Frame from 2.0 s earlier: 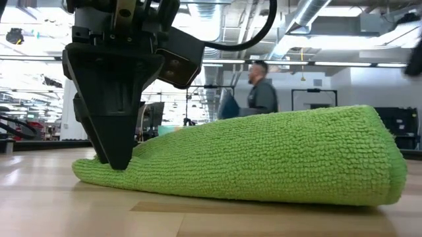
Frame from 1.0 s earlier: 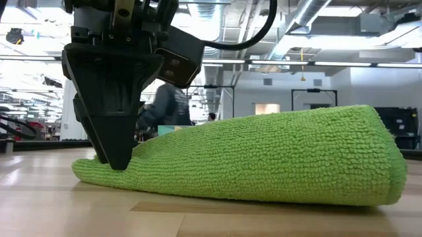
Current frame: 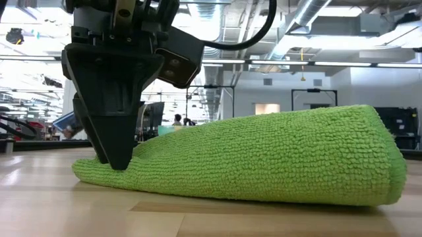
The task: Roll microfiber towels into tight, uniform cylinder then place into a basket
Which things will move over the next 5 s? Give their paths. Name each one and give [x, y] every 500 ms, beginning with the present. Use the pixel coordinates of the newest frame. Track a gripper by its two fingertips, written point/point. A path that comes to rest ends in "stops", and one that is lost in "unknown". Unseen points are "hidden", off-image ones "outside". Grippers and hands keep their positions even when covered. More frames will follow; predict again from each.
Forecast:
green microfiber towel: [254, 159] [254, 159] [254, 159] [254, 159] [254, 159] [254, 159] [254, 159] [256, 160] [258, 160] [260, 161] [263, 166]
robot's left gripper: [99, 197]/[99, 195] [101, 196]/[102, 195] [102, 196]/[103, 195] [101, 196]/[103, 195] [101, 196]/[103, 195] [99, 197]/[101, 195] [100, 197]/[101, 195] [101, 196]/[102, 195] [103, 196]/[104, 195] [105, 196]/[106, 195] [112, 194]/[113, 194]
robot's right gripper: outside outside/[405, 59] outside/[407, 58] [398, 3]/[383, 59] [386, 8]/[376, 62] [354, 17]/[350, 73] [349, 9]/[344, 67] [336, 26]/[335, 82] [327, 78]/[328, 145] [320, 103]/[329, 191] [325, 165]/[336, 205]

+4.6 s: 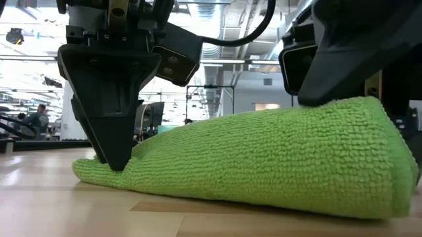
green microfiber towel: [260, 161] [263, 168] [266, 175] [267, 176] [266, 175] [263, 174] stops
robot's left gripper: [105, 196]/[106, 195] [114, 194]/[115, 194] [122, 193]/[122, 193] [120, 194]/[112, 195] [114, 180]/[96, 178] [91, 140]/[73, 139] [63, 71]/[50, 61] [114, 70]/[106, 30] [117, 72]/[110, 26] [120, 109]/[116, 71] [138, 182]/[140, 163]
robot's right gripper: [317, 118]/[329, 198] [333, 169]/[341, 202] [358, 188]/[359, 198] [360, 192]/[360, 199] [366, 194]/[366, 201] [395, 207]/[394, 215] [418, 213]/[416, 222] [412, 212]/[408, 221] [411, 212]/[408, 220] [408, 211]/[405, 219] [406, 210]/[403, 218]

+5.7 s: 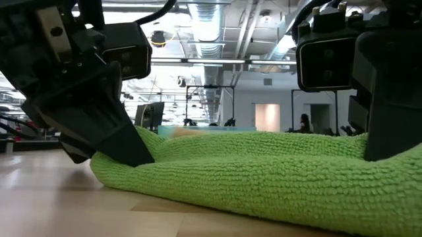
green microfiber towel: [266, 178] [274, 162] [237, 101] [223, 101] [211, 108] [201, 118] [208, 123] [208, 130] [206, 135] [202, 135] [202, 134]
robot's left gripper: [149, 176]/[150, 170] [170, 150]/[171, 149] [194, 91]/[194, 90] [192, 92]/[192, 92] [187, 101]/[188, 101] [182, 110]/[182, 110] [185, 119]/[186, 119] [185, 130]/[186, 130] [181, 133]/[183, 133] [179, 133]/[186, 132] [181, 129]/[189, 128]
robot's right gripper: [403, 210]/[400, 217] [358, 164]/[356, 168] [285, 97]/[285, 99] [253, 104]/[253, 105] [235, 96]/[236, 97] [220, 117]/[220, 117] [234, 125]/[235, 125] [235, 128]/[235, 128] [233, 132]/[234, 132] [231, 131]/[236, 131] [220, 117]/[225, 118]

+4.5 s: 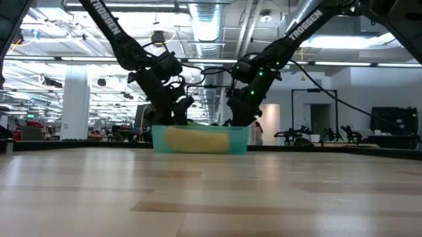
robot's left gripper: [179, 133]/[186, 132] [181, 129]/[189, 128] [180, 129]/[188, 128] [181, 115]/[188, 114] [184, 116]/[192, 115] [176, 127]/[183, 128] [177, 134]/[184, 135] [182, 116]/[189, 117] [183, 114]/[191, 115] [185, 124]/[193, 124] [177, 133]/[184, 134]
robot's right gripper: [231, 131]/[236, 131] [220, 117]/[225, 118] [215, 132]/[217, 132] [219, 136]/[220, 136] [215, 132]/[216, 132] [218, 131]/[218, 131] [218, 132]/[218, 132] [218, 116]/[219, 116] [215, 129]/[216, 129] [215, 129]/[217, 129] [219, 122]/[222, 122]

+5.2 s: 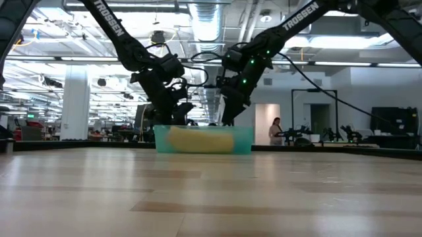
robot's left gripper: [178, 132]/[185, 133] [180, 129]/[187, 130] [173, 116]/[181, 117] [180, 84]/[184, 81] [150, 71]/[150, 68] [122, 52]/[122, 52] [107, 40]/[107, 40] [105, 45]/[105, 45] [105, 48]/[105, 48] stops
robot's right gripper: [221, 121]/[225, 122] [230, 105]/[233, 106] [243, 95]/[246, 96] [255, 76]/[256, 80] [280, 51]/[276, 58] [312, 45]/[306, 54] [337, 37]/[328, 47] [342, 51]/[333, 60] [331, 54]/[325, 62] stops

